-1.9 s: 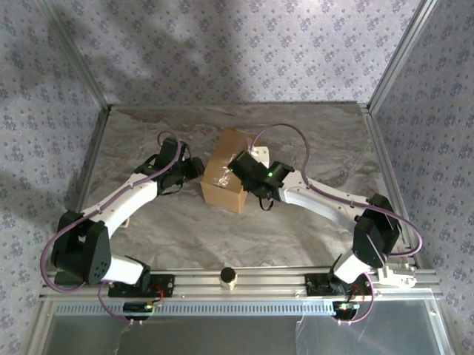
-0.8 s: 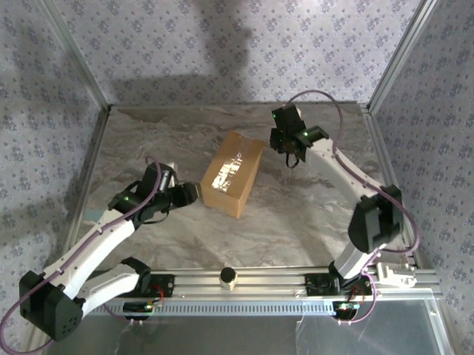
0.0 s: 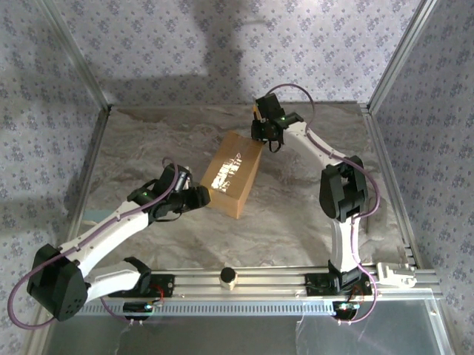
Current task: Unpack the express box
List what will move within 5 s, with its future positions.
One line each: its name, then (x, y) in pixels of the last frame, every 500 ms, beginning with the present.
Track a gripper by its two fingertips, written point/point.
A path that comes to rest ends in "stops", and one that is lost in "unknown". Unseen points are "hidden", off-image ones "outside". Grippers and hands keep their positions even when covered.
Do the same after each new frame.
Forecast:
taped brown cardboard box: (233, 174) (236, 176) (230, 180) (225, 185) (221, 187) (223, 195) (223, 195) (223, 195) (223, 195) (225, 189) (223, 185)
yellow utility knife: (256, 117) (268, 113) hidden hidden (266, 154) (267, 155) (267, 152) (268, 136) (263, 133) (262, 135) (261, 145)
robot's left gripper: (195, 201)/(207, 197) (193, 198)/(206, 194) (178, 186)/(191, 180) (175, 177)/(187, 172) (168, 176)/(181, 170) (165, 189)/(179, 184) (156, 187)/(170, 182) (156, 209)/(170, 204) (175, 222)/(189, 219) (191, 206)/(204, 203) (183, 191)/(196, 187)
robot's right gripper: (256, 133)/(264, 133) (265, 139)/(273, 139) (270, 158)/(279, 159) (269, 179)/(278, 179) (266, 183)/(276, 183) (266, 178)/(275, 179) (267, 177)/(276, 177) (266, 159)/(275, 160) (262, 153)/(271, 154) (262, 155)/(270, 156) (258, 160)/(266, 161)

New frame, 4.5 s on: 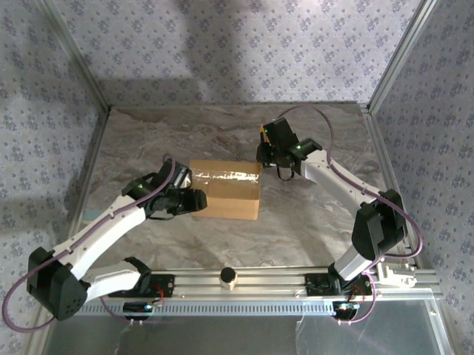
taped brown cardboard box: (225, 189) (223, 185) (220, 180) (218, 175) stops
yellow utility knife: (262, 135) (261, 145) (260, 156) (258, 166) (258, 179) (257, 192) stops
robot's left gripper: (191, 206)/(204, 203) (183, 192)/(196, 188) (176, 183)/(189, 179) (180, 181)/(193, 177) (185, 180)/(198, 177) stops
robot's right gripper: (262, 154)/(270, 156) (258, 160)/(266, 161) (253, 167)/(262, 167) (263, 194)/(272, 193) (263, 213)/(272, 211) (263, 218)/(273, 216) stops

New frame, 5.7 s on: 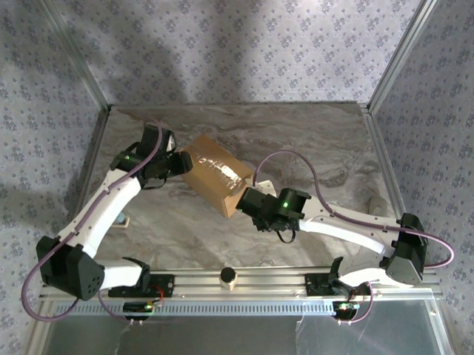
robot's left gripper: (174, 168)/(188, 164) (163, 159)/(178, 153) (165, 156)/(180, 151) (170, 154)/(184, 149) (173, 157)/(186, 151) (174, 156)/(187, 150) (176, 155)/(188, 150) (177, 155)/(190, 149) (177, 154)/(190, 149) (182, 154)/(195, 149) (180, 151)/(193, 145)
robot's right gripper: (262, 217)/(271, 215) (259, 216)/(269, 213) (259, 216)/(268, 213) (259, 216)/(268, 213) (259, 216)/(268, 213) (259, 217)/(268, 214) (259, 217)/(268, 213) (261, 213)/(270, 209) (262, 211)/(271, 207) (258, 210)/(267, 205) (257, 210)/(266, 205)

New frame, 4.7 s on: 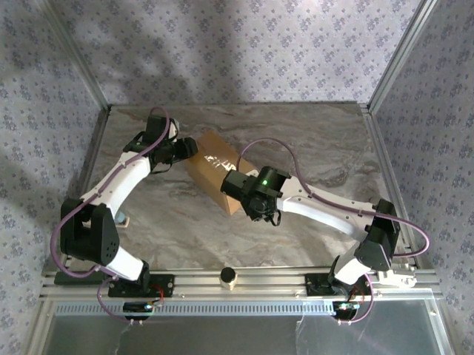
robot's left gripper: (182, 154)/(195, 149) (178, 146)/(193, 140) (170, 148)/(183, 141) (182, 185)/(195, 180) (200, 193)/(212, 189) (203, 192)/(215, 187) (203, 191)/(215, 186) (203, 191)/(215, 185) (205, 193)/(217, 188) (194, 177)/(208, 173) (205, 144)/(218, 141)

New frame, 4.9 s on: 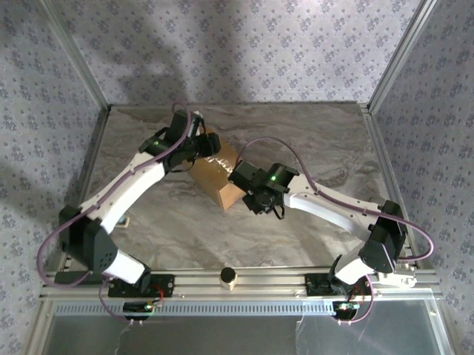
robot's left gripper: (202, 147)/(216, 143) (208, 143)/(220, 139) (208, 142)/(219, 137) (204, 136)/(217, 130) (187, 168)/(199, 163) (196, 197)/(208, 193) (205, 195)/(217, 192) stops

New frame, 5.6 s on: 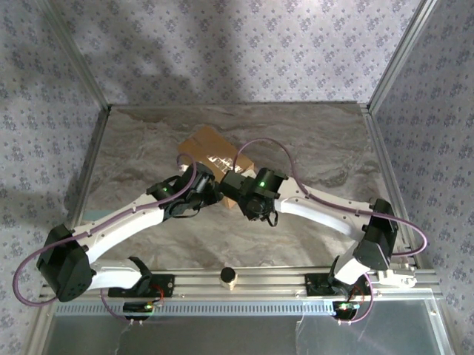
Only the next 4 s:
robot's left gripper: (208, 196)/(220, 192) (208, 196)/(220, 192) (195, 191)/(208, 187) (197, 146)/(212, 143) (205, 139)/(217, 136) (205, 139)/(218, 135) (201, 138)/(215, 133) (195, 184)/(207, 179) (202, 188)/(213, 184)
robot's right gripper: (254, 210)/(263, 205) (257, 206)/(266, 201) (260, 198)/(268, 193) (260, 196)/(267, 190) (262, 195)/(269, 190) (264, 198)/(272, 192) stops

